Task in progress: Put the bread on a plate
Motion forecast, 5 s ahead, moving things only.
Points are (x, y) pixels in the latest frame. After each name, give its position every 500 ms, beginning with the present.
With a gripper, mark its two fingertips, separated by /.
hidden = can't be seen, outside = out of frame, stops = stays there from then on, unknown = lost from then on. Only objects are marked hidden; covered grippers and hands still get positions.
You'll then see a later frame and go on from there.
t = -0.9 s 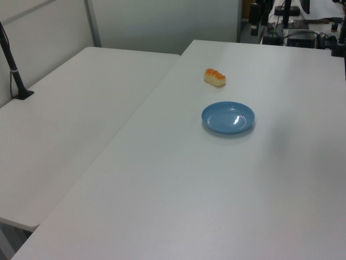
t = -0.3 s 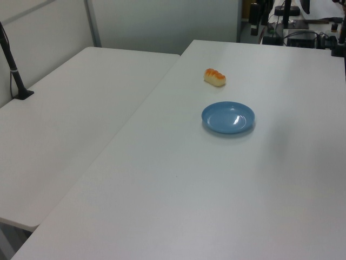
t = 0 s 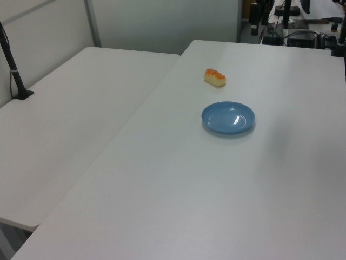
gripper: (264, 26)/(254, 35) (264, 26)/(254, 35) (266, 26)/(256, 36) (268, 23)/(258, 32) (264, 29)/(255, 39) (250, 35)/(238, 43) (246, 42)/(231, 49) (241, 47)/(222, 47) (237, 57)/(218, 58) (227, 67)/(209, 69) (222, 75)/(205, 80)

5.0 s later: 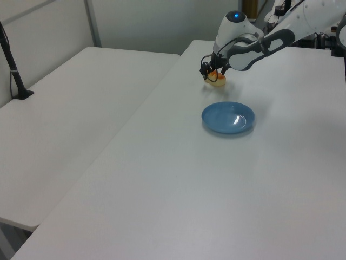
golden bread roll: (215, 77) (216, 77) (216, 78) (215, 63) (217, 66) (217, 84) (222, 100) (228, 111) (231, 116) stops
gripper: (222, 75)/(205, 79) (223, 76)/(209, 81) (219, 79)/(211, 82) (218, 65)/(209, 67) (219, 65)/(211, 69) (219, 88)/(211, 93) (224, 101)/(216, 106) (233, 110)/(222, 118) (236, 104)/(221, 115) (241, 81)/(226, 91) (243, 53)/(231, 62)

